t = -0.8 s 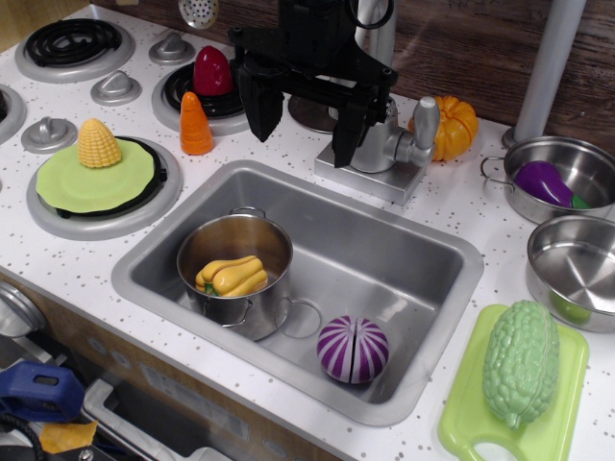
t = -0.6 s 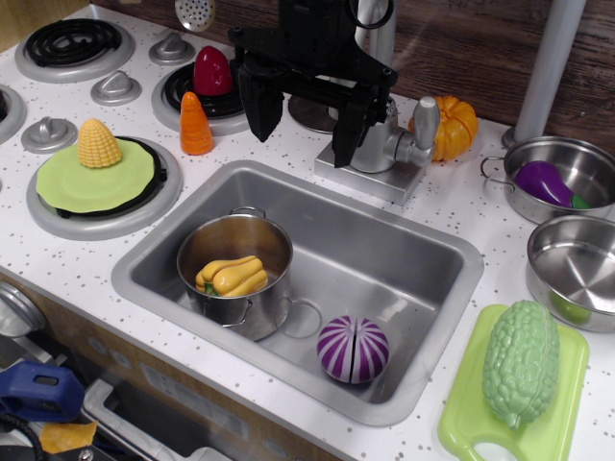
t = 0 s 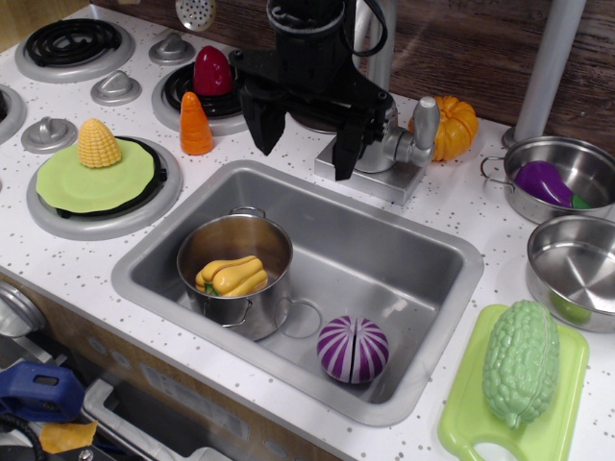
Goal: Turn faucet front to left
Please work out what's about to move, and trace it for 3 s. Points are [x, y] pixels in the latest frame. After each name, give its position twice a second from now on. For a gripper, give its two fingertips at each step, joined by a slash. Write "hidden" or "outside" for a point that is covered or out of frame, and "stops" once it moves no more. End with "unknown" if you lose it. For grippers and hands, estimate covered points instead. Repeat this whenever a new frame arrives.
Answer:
silver faucet spout: [365, 54] [365, 54] [365, 54] [359, 51] [347, 45] [335, 36] [332, 31]
black robot gripper: [266, 155]/[341, 180] [283, 130]/[357, 154] [287, 113]/[361, 134] [287, 100]/[348, 117] [278, 91]/[317, 100] [257, 66]/[284, 73] [259, 46]/[286, 55]

